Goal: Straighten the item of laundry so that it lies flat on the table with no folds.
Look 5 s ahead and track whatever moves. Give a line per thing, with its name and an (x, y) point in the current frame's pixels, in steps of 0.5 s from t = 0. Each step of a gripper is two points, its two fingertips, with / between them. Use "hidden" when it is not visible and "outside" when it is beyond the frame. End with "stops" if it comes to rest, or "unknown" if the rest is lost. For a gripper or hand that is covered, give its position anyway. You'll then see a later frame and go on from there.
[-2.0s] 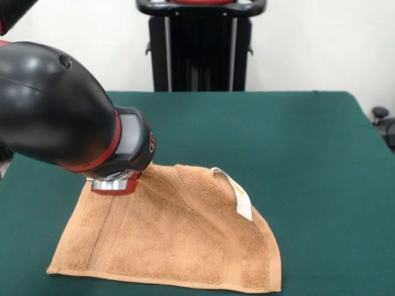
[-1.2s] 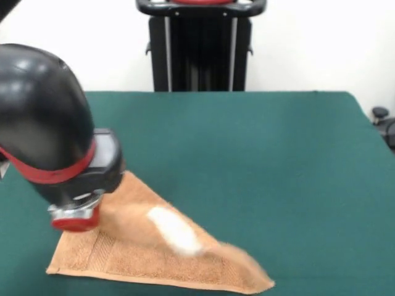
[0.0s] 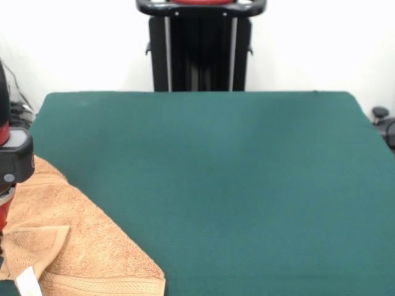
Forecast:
orange towel: (60, 245) (60, 245) (62, 247) (69, 253) stops

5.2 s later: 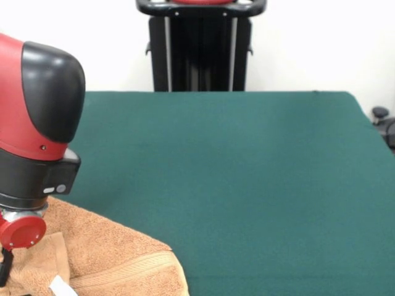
gripper: outside outside outside (14, 268)/(5, 248) (29, 257)/(20, 238) (33, 257)/(24, 237) (31, 256)/(21, 237) (31, 247)/(23, 226) (39, 233)/(32, 212) (36, 227)/(29, 203) (31, 220)/(25, 196)

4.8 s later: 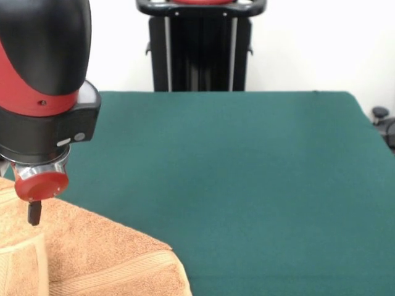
gripper: (31, 222)/(24, 198) (34, 222)/(27, 197) (38, 229)/(30, 205) (25, 237)/(17, 213) (21, 247)/(5, 226) (71, 262)/(61, 240) (98, 256)/(91, 234) (80, 246)/(75, 224) (59, 238)/(54, 217) (49, 253)/(45, 231) (47, 257)/(46, 235)

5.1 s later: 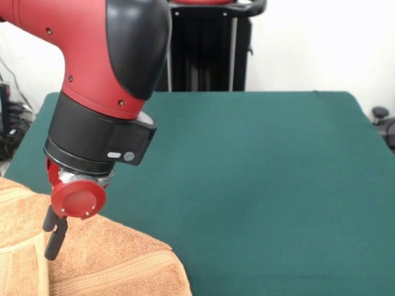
gripper: (49, 257)/(48, 236) (41, 254)/(42, 233) (78, 256)/(87, 237) (109, 246)/(118, 229) (110, 226)/(120, 211) (79, 198)/(93, 185) (43, 187)/(61, 176) (52, 195)/(68, 184) (62, 205)/(76, 193) (41, 207)/(58, 195) (25, 215)/(45, 201)

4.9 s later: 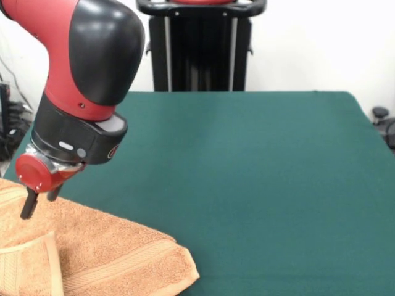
gripper: (26, 214)/(46, 201) (30, 233)/(49, 219) (45, 247)/(61, 232) (44, 247)/(61, 232) (36, 246)/(54, 231) (9, 238)/(31, 224) (7, 241)/(30, 227) (21, 255)/(42, 239) (28, 260)/(49, 244) (33, 262)/(52, 245) (59, 269)/(75, 252)

